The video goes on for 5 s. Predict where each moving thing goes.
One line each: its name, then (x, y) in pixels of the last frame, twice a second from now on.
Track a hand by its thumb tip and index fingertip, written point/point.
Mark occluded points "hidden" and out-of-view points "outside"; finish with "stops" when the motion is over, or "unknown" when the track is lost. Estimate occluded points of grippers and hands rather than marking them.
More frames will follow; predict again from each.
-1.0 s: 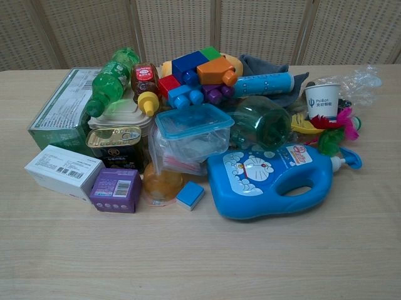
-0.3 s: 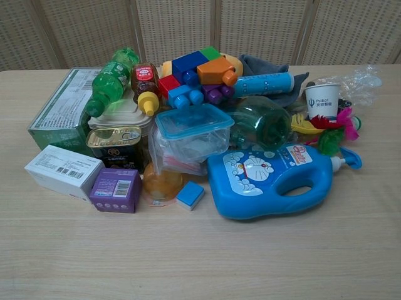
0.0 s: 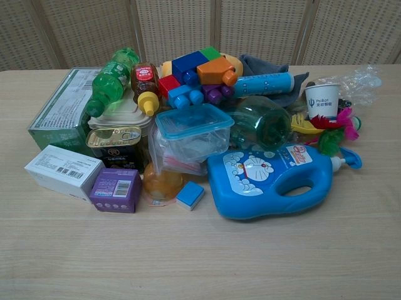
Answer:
green plastic soda bottle: (113, 79) (113, 79) (113, 79) (113, 79) (113, 79) (110, 81) (97, 76) (84, 76) (77, 76) (70, 67) (65, 45)
green and white carton: (68, 111) (68, 111) (68, 111) (68, 111) (68, 111) (66, 111) (61, 112) (54, 113) (51, 114) (43, 116) (43, 116)
five-fingered robot hand: outside (27, 101)/(63, 46) (52, 103)/(86, 51) (81, 105)/(112, 56) (94, 106)/(127, 62) (95, 107)/(129, 74) (88, 95)/(112, 75) (90, 73)/(93, 62) (78, 41)/(80, 34) (68, 22)/(67, 15) outside

